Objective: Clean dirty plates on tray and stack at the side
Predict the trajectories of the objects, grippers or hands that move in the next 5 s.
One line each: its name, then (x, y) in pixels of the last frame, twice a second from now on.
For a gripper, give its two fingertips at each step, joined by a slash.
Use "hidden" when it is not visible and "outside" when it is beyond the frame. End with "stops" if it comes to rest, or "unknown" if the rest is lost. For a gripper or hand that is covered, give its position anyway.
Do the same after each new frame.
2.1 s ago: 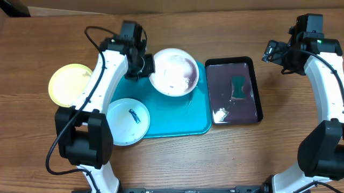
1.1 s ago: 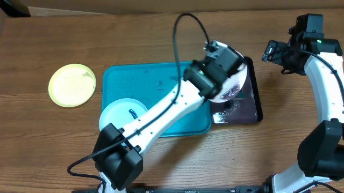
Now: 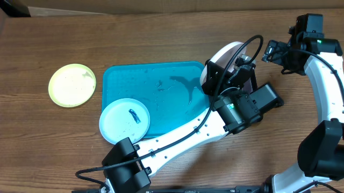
pale pink plate: (225, 68) (225, 67) (228, 72) (230, 77) (197, 73) (127, 68) (84, 81) (67, 87) (69, 86) (73, 85) (71, 85)
robot's left gripper: (209, 63)/(209, 63) (209, 63)/(209, 63) (214, 68)/(214, 68) (212, 72)/(212, 72) (174, 70)/(174, 70) (101, 77)/(102, 77) (50, 99)/(50, 99) (44, 100)/(44, 100) (46, 103)/(51, 96) (57, 114)/(68, 98) (92, 122)/(104, 113)

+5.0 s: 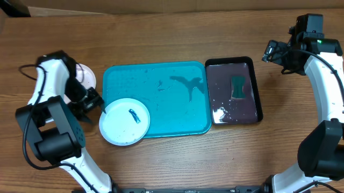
light blue plate: (125, 122) (125, 122) (125, 122) (125, 122) (125, 122) (129, 119) (143, 103) (161, 95) (164, 98) stops
robot's left gripper: (92, 122)/(104, 113) (86, 126)/(99, 115) (98, 140)/(105, 134) (103, 141)/(107, 137) (105, 141)/(107, 140) (108, 135)/(108, 135) (124, 116)/(124, 115) (140, 103)/(140, 103) (139, 108)/(146, 105) (138, 92)/(146, 90) (139, 99)/(144, 98)

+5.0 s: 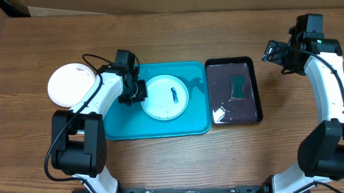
green sponge: (238, 87) (238, 87) (238, 87) (238, 87) (238, 87) (238, 87) (238, 87) (237, 88) (237, 88) (238, 88) (235, 95)
robot's right gripper: (265, 57)/(291, 65) (265, 57)/(291, 65) (265, 57)/(291, 65) (263, 60)/(289, 69) (251, 71)/(273, 79) (230, 89)/(250, 90) (233, 92)/(246, 93) (231, 91)/(243, 92) (237, 92)/(237, 92) (240, 88)/(240, 88) (233, 101)/(234, 101)

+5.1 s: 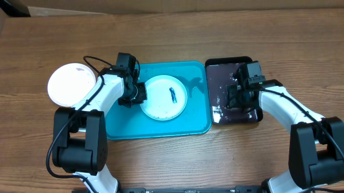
green sponge: (234, 96) (234, 96) (235, 95) (235, 92) (236, 90) (235, 92) (231, 91) (210, 81) (178, 87) (176, 92) (172, 86)
robot's right gripper: (232, 101)/(235, 101) (230, 99)/(235, 99) (233, 101)/(233, 101) (235, 91)/(235, 91) (235, 92)/(236, 92) (235, 93)/(235, 93) (234, 100)/(234, 100) (212, 78)/(212, 78) (177, 93)/(177, 93) (182, 84)/(182, 84) (178, 80)/(179, 80)

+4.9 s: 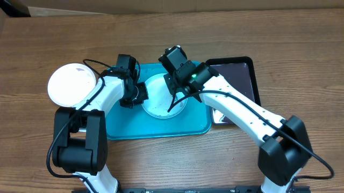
green sponge: (172, 85) (173, 91) (173, 92) (174, 93) (172, 94) (168, 95) (167, 90) (171, 82) (173, 85) (171, 87) (162, 94)
robot's right gripper: (178, 78)/(179, 78) (180, 87)/(180, 87) (181, 89)/(181, 89) (181, 92)/(181, 92) (176, 95)/(176, 95) (167, 99)/(167, 99) (165, 93)/(165, 93) (173, 85)/(173, 85) (175, 89)/(175, 89) (172, 90)/(172, 90) (163, 97)/(164, 97)

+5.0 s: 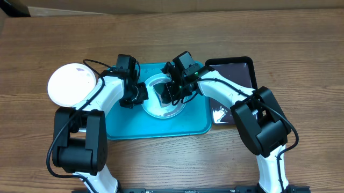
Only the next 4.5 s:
green sponge: (162, 94) (164, 87) (161, 90) (158, 93) (155, 95) (156, 96) (157, 98) (161, 95) (171, 88) (179, 82)
robot's right gripper: (163, 97)/(164, 97) (168, 88)/(168, 88) (166, 92)/(166, 92) (157, 98)/(157, 98) (157, 97)/(157, 97) (156, 99)/(156, 99) (159, 101)/(159, 101) (165, 96)/(166, 96) (172, 89)/(172, 89) (190, 84)/(190, 84)

